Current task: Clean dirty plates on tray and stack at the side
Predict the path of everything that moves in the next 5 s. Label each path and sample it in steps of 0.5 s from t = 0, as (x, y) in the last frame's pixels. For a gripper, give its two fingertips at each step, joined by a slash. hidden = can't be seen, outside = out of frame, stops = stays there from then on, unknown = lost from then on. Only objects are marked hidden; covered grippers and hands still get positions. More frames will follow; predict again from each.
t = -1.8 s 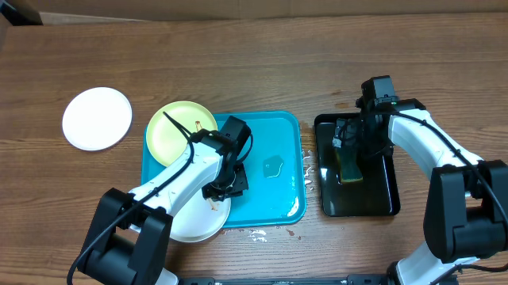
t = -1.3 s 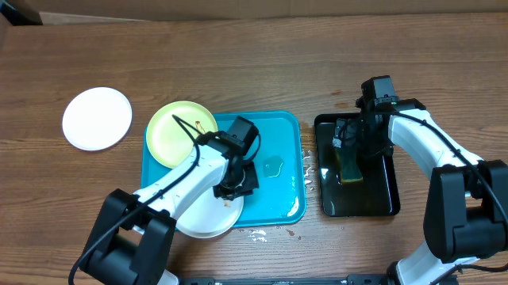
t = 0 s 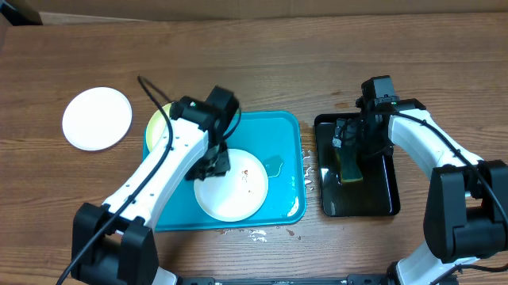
white plate: (231, 185) (231, 186) (230, 186) (236, 186) (243, 185) (251, 176) (253, 167) stops
robot's left gripper: (196, 177)/(212, 175) (200, 194)/(213, 191) (202, 192)/(222, 189) (187, 189)/(203, 187) (208, 193)/(213, 192) (227, 181)/(227, 180) (217, 176)/(220, 175) (209, 176)/(223, 173) (216, 174)/(218, 174) stops
robot's right gripper: (336, 141)/(371, 147) (336, 141)/(371, 147) (336, 141)/(371, 148) (336, 141)/(371, 148) (336, 141)/(371, 148) (336, 141)/(371, 148) (336, 141)/(371, 148) (336, 141)/(371, 148) (336, 146)/(371, 153) (341, 151)/(350, 152) (335, 152)/(367, 154)

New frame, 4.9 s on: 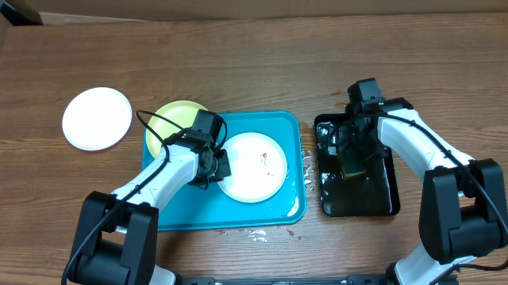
robot's right gripper: (333, 150)/(367, 152) (344, 153)/(356, 154) (338, 168)/(372, 170) (344, 170)/(358, 171) (339, 171)/(361, 173) (341, 174)/(358, 175) (349, 176)/(351, 176) (338, 161)/(361, 163) (335, 149)/(362, 151) (338, 157)/(365, 159) (357, 163)/(357, 163)

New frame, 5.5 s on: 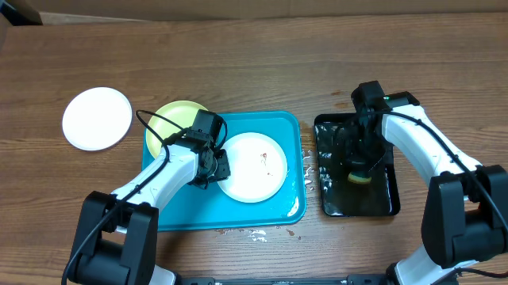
green and yellow sponge: (359, 166) (356, 177) (358, 173) (359, 168) (360, 163) (352, 156) (331, 148) (300, 148) (273, 158) stops
robot's left gripper: (210, 175)/(222, 173) (210, 175)/(222, 173) (214, 175)/(218, 174) (212, 175)/(220, 173) (217, 175)/(217, 175) (215, 174)/(219, 173) (218, 175)/(218, 175) stops
robot's right gripper: (360, 167)/(360, 167) (343, 174)/(371, 178) (360, 179)/(361, 179) (359, 166)/(360, 166) (359, 165)/(360, 165) (361, 155)/(362, 156) (350, 155)/(351, 155) (276, 146)/(276, 146) (272, 150)/(273, 150) (268, 162)/(285, 150) (267, 158)/(279, 150)

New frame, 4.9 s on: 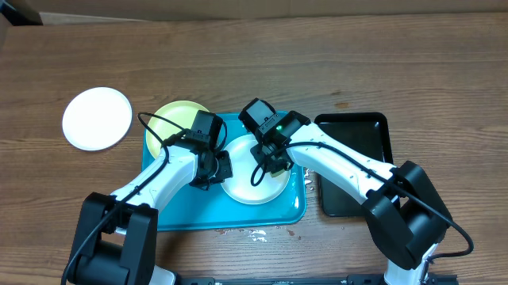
white plate: (255, 169) (255, 169) (256, 171) (255, 172) (254, 171) (255, 171) (254, 171) (254, 171) (254, 171) (249, 169) (244, 156)
green and yellow sponge: (273, 162) (273, 162) (275, 165) (273, 166) (257, 164) (256, 161) (264, 171) (258, 171) (292, 149) (359, 157) (363, 172)
robot's left gripper: (220, 176)/(220, 176) (220, 176)/(220, 176) (221, 177)/(222, 177) (221, 178)/(221, 177) (220, 177)/(220, 177) (220, 177)/(220, 177) (220, 177)/(221, 177) (220, 177)/(220, 177) (220, 177)/(220, 177) (211, 172)/(211, 172) (211, 153)/(211, 153)
robot's right gripper: (268, 158)/(280, 151) (267, 157)/(278, 151) (281, 163)/(281, 163) (273, 164)/(273, 164) (250, 174)/(251, 174) (267, 156)/(267, 156) (274, 173)/(274, 173) (253, 177)/(253, 177) (294, 145)/(294, 145) (364, 156)/(364, 156) (364, 167)/(369, 169)

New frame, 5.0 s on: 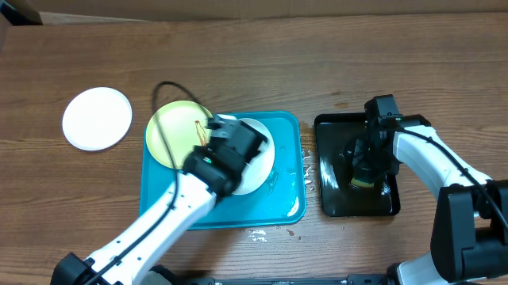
white plate: (244, 156) (252, 146) (233, 136) (175, 127) (117, 118) (85, 113) (91, 116) (97, 118) stops
yellow-green plate: (182, 135) (182, 135) (182, 135) (182, 135) (182, 135) (182, 135) (182, 135) (182, 135) (182, 135) (182, 135) (194, 137)
robot's left gripper: (211, 153)/(211, 153) (233, 145)/(233, 145) (236, 139)/(236, 139) (238, 134)/(239, 134) (121, 110)/(122, 110) (57, 143)/(57, 143) (69, 131)/(73, 122) (83, 127)/(93, 106) (136, 126)/(156, 114) (137, 134)/(151, 129) (161, 148)/(166, 146)
robot's right gripper: (364, 167)/(369, 169) (349, 165)/(386, 174) stops

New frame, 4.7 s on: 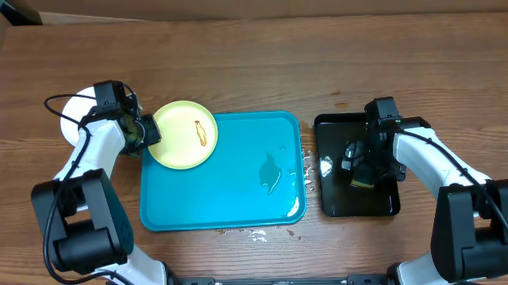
yellow-green plate: (182, 135) (202, 139) (211, 140) (213, 140) (221, 155) (225, 158) (230, 160) stops
robot's left gripper: (146, 139)/(156, 135) (173, 160)/(177, 158) (175, 170)/(208, 160) (179, 168)/(193, 162) (189, 168)/(189, 168) (198, 170)/(198, 170) stops
robot's right gripper: (349, 165)/(386, 174) (349, 165)/(386, 174) (349, 165)/(386, 174) (349, 165)/(386, 174) (349, 165)/(386, 174) (349, 165)/(386, 174) (349, 164)/(386, 172) (348, 177)/(372, 185) (354, 185)/(366, 189) (355, 169)/(366, 172) (347, 154)/(371, 160)

